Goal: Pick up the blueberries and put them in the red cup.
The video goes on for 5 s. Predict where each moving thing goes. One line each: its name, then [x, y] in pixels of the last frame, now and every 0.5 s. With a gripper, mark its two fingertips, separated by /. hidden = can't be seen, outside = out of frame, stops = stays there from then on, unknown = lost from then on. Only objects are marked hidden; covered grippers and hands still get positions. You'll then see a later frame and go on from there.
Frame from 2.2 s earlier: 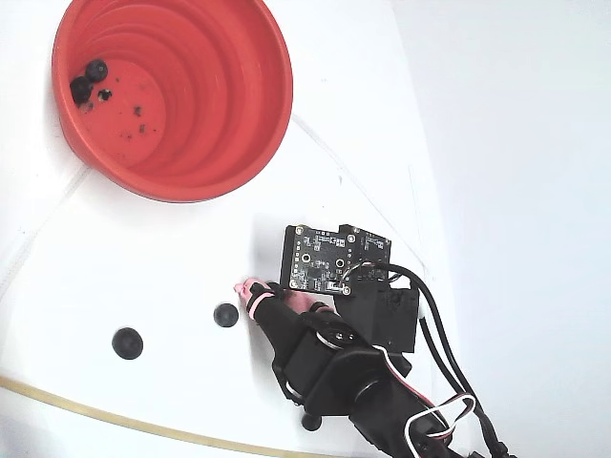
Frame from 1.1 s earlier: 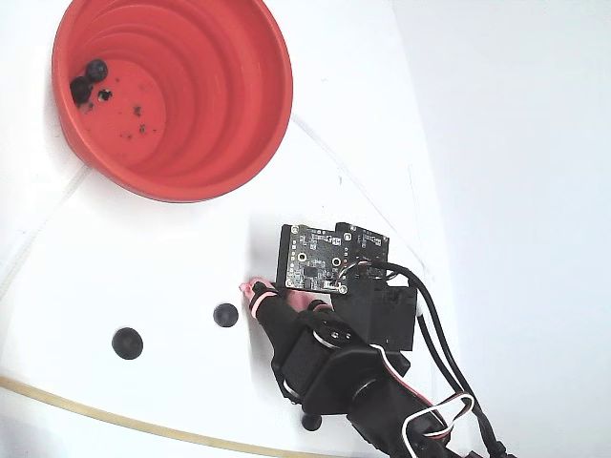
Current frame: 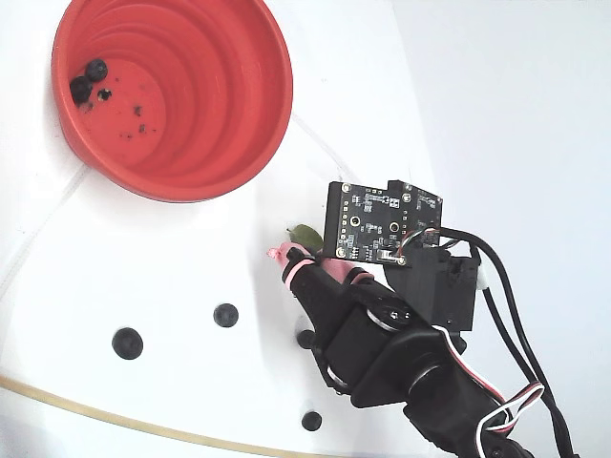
large dark blueberry: [307, 257] [312, 237] [310, 219] [279, 212] [256, 198] [264, 154] [244, 103] [131, 118] [132, 77] [123, 66] [123, 66]
pink-tipped gripper: [285, 252]/[324, 260] [288, 232]/[328, 238] [282, 215]/[326, 219] [248, 210]/[296, 210] [225, 196]/[275, 195] [230, 150]/[283, 151] [228, 89]/[289, 95] [210, 81]/[276, 93] [261, 106]/[319, 115] [296, 159]/[348, 167] [313, 219]/[358, 225]

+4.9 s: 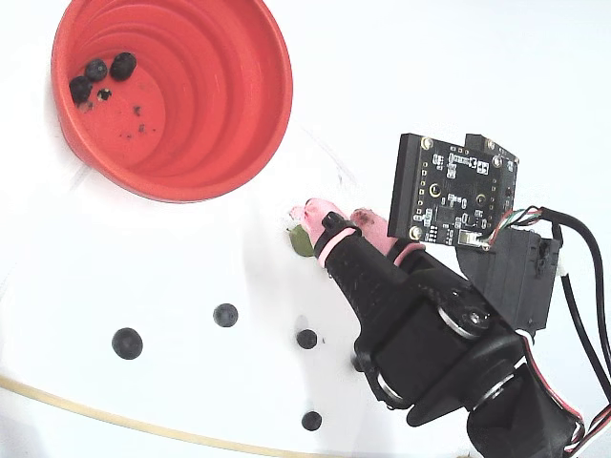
pink-tipped gripper: [316, 211]/[362, 218] [299, 252]/[344, 255] [290, 286]/[331, 287] [283, 305]/[324, 305] [248, 323]/[290, 323] [221, 329]/[263, 330] [221, 310]/[262, 313] [211, 310]/[251, 313] [203, 307]/[243, 310] stops

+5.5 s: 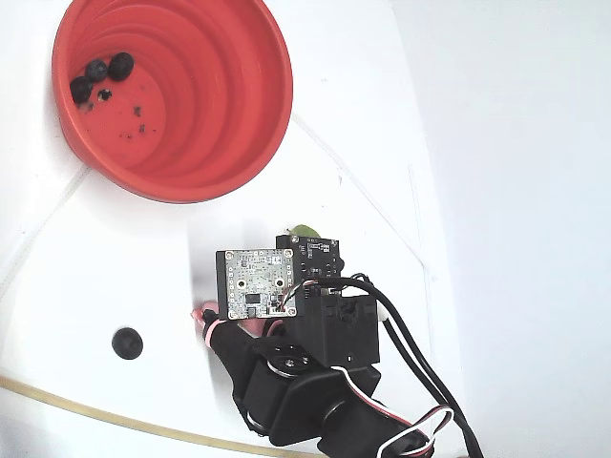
dusty blue blueberry: hidden hidden hidden hidden [292, 281] [289, 266] [276, 248] [267, 215] [259, 174] [241, 137] [184, 116]
pink-tipped gripper: [207, 311]/[241, 312] [215, 318]/[251, 319] [234, 305]/[271, 306] [252, 293]/[290, 293] [269, 279]/[308, 279] [263, 263]/[306, 261] [249, 245]/[294, 242] [238, 212]/[285, 210] [230, 170]/[278, 171] [222, 134]/[273, 138] [215, 125]/[272, 134]

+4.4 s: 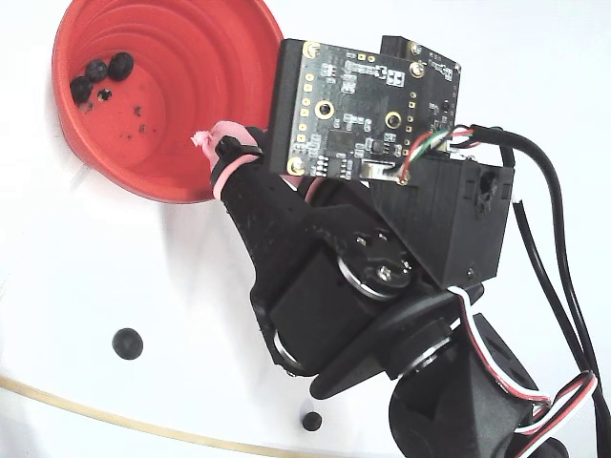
dusty blue blueberry: [253, 141] [195, 121] [150, 102] [153, 94] stops
pink-tipped gripper: [223, 135]/[273, 139] [216, 127]/[272, 135] [225, 121]/[284, 132] [286, 143]/[337, 151] [307, 194]/[351, 202] [322, 232]/[363, 239] [327, 264]/[365, 270] [330, 295]/[365, 301] [332, 317]/[365, 323] [332, 326]/[364, 333] [329, 333]/[360, 342]

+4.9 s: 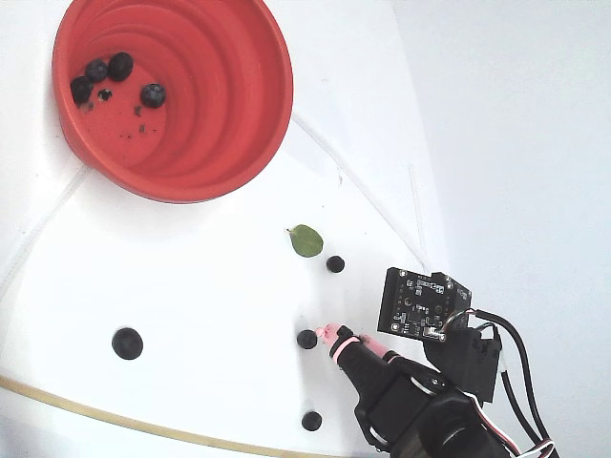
small dark blueberry: [306, 339] [306, 339] hidden hidden hidden hidden hidden [305, 342] [311, 330] [318, 310] [320, 289]
pink-tipped gripper: [331, 333]/[363, 342] [320, 334]/[351, 342] [306, 335]/[338, 343] [299, 331]/[331, 339] [295, 329]/[327, 337] [292, 329]/[323, 335] [292, 330]/[321, 335] [289, 333]/[317, 337] [292, 323]/[322, 326] [298, 303]/[329, 306] [300, 282]/[332, 285]

